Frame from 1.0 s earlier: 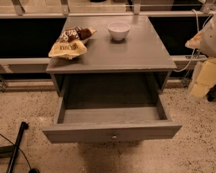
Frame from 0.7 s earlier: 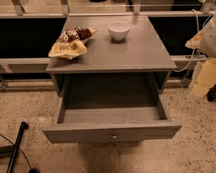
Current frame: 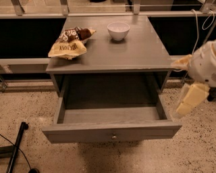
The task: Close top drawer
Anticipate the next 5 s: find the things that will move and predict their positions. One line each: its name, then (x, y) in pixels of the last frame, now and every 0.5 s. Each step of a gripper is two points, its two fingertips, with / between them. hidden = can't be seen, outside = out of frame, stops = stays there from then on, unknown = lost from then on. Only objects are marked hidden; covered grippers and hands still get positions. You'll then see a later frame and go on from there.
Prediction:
gray top drawer: (112, 113) (112, 113) (112, 113) (112, 113) (112, 113) (112, 113) (112, 113) (112, 113) (112, 111) (112, 109) (111, 107)
robot gripper: (171, 65)/(176, 117) (164, 80)/(164, 128) (161, 92)/(159, 135) (156, 119)/(154, 134) (153, 130)/(152, 133) (151, 132)/(150, 135) (143, 138)/(143, 141) (140, 137)/(139, 140) (138, 133)/(137, 135) (136, 131)/(136, 133) (135, 128)/(134, 130)

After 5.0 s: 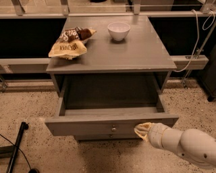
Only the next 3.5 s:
gray top drawer: (111, 107) (111, 104) (111, 101) (111, 96) (110, 92) (110, 90) (110, 88) (110, 87)
robot gripper: (135, 128)/(134, 130) (133, 122)/(132, 125) (131, 117)/(130, 119) (127, 108)/(127, 111) (124, 100)/(123, 102) (125, 100)/(124, 103) (126, 101)/(125, 103) (127, 101)/(126, 103)

